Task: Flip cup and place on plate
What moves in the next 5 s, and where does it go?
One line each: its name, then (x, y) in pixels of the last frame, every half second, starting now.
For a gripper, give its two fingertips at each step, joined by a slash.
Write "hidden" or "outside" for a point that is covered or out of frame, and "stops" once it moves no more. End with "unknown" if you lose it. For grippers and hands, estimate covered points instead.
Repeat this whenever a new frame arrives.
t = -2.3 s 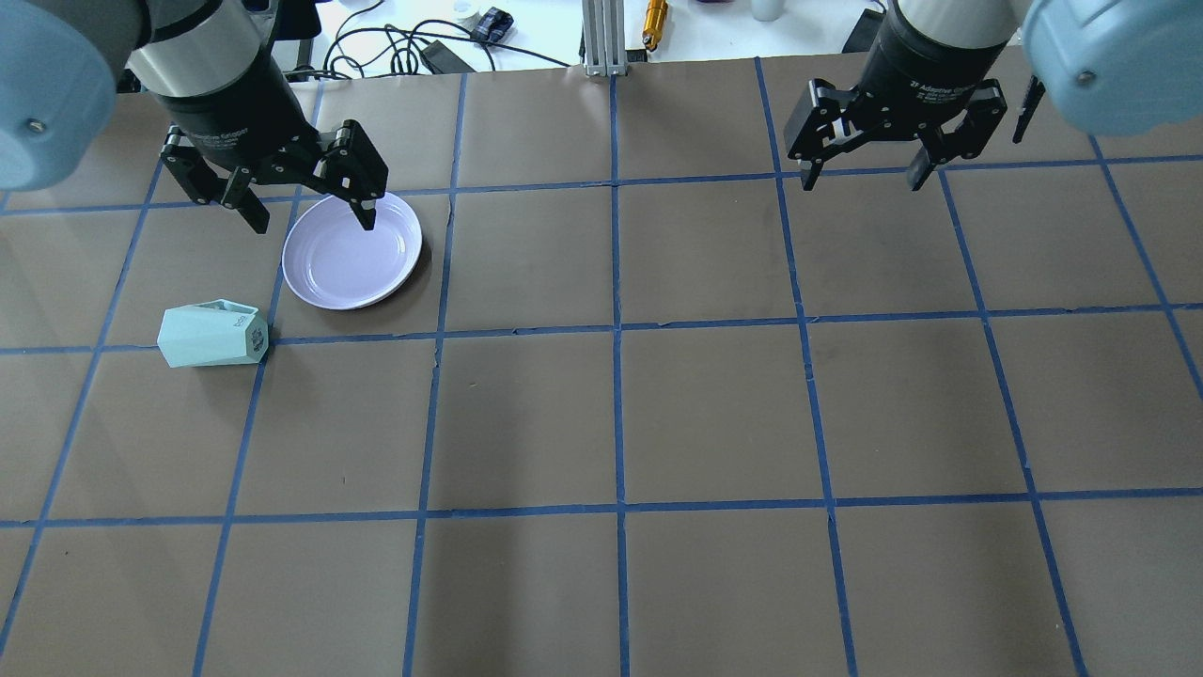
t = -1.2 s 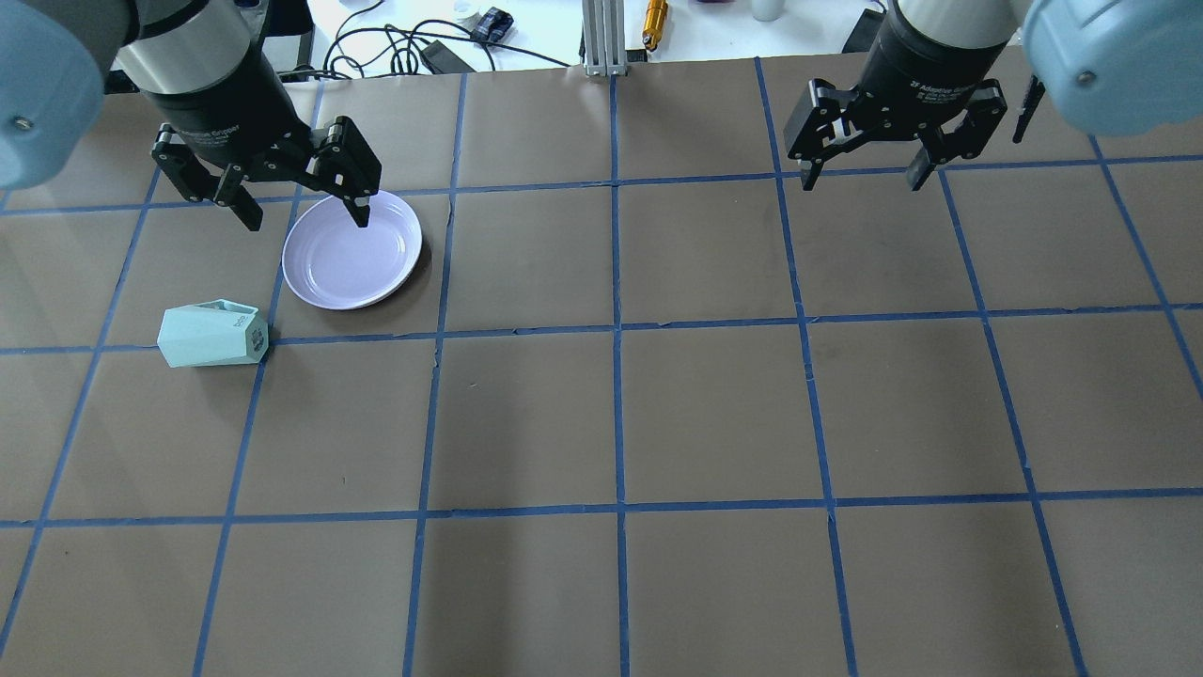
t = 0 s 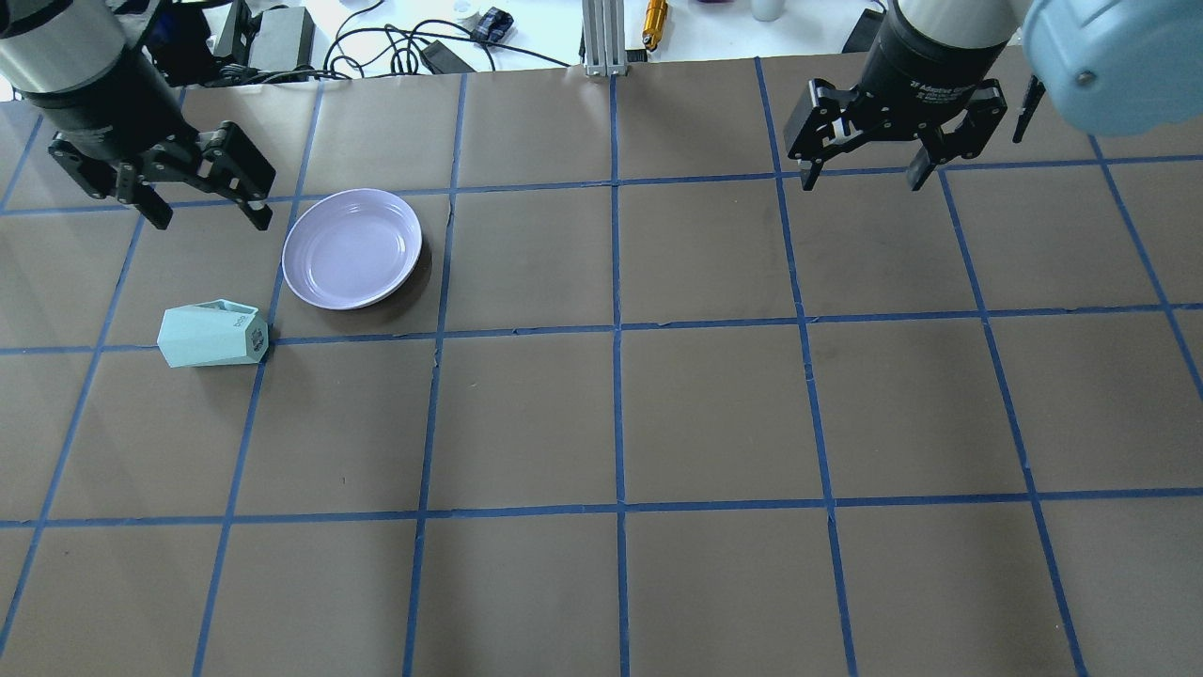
mint green faceted cup: (214, 335) (214, 335) (214, 335) (214, 335) (214, 335) (214, 335) (216, 336) (213, 337) (198, 322) (189, 285) (206, 256)
robot's left gripper: (175, 223)/(268, 223) (88, 248)/(165, 251) (78, 278)/(130, 272) (104, 308)/(138, 287) (140, 340)/(164, 312) (175, 348)/(190, 321) (191, 349)/(198, 333) (195, 338)/(198, 331) (182, 315)/(183, 313) (173, 274)/(174, 273) (199, 249)/(201, 248)

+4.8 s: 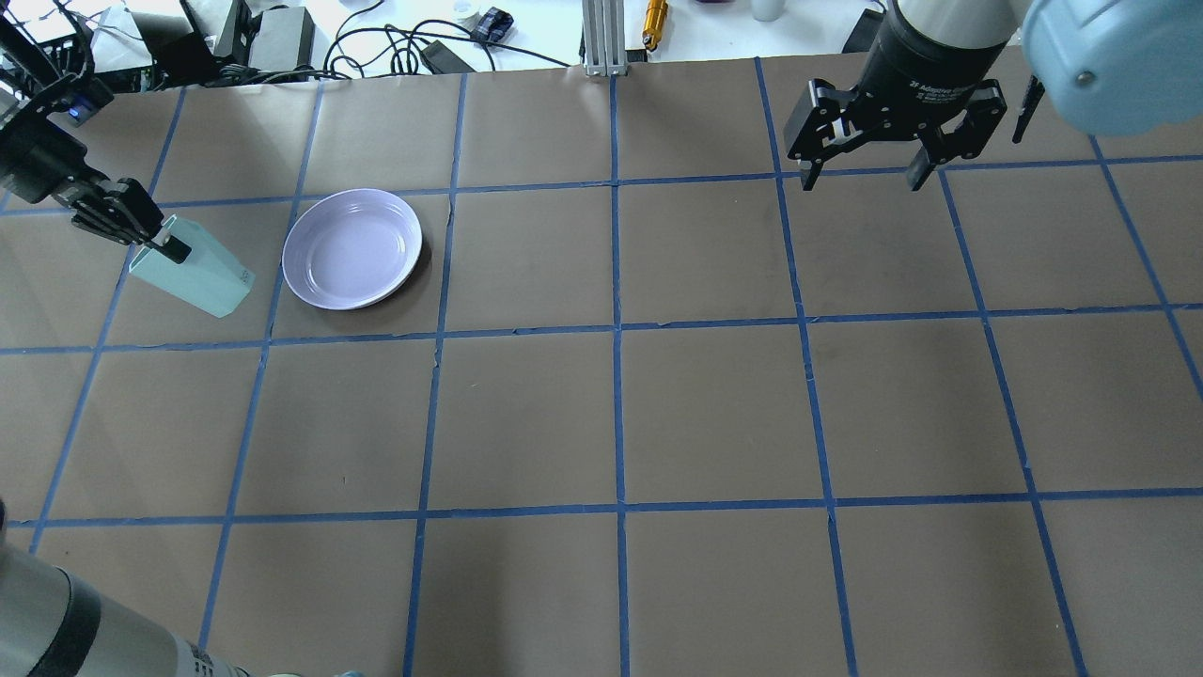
mint green faceted cup: (192, 267) (235, 234) (284, 203) (312, 206) (331, 222) (338, 230) stops
robot's left gripper: (185, 257)/(186, 257) (241, 224)/(244, 225) (301, 196)/(304, 197) (328, 208)/(331, 209) (346, 229)/(349, 230) (355, 244)/(358, 246) (325, 221)/(367, 244) (270, 186)/(337, 211) (235, 181)/(319, 194) (277, 197)/(369, 200) (283, 216)/(379, 214)

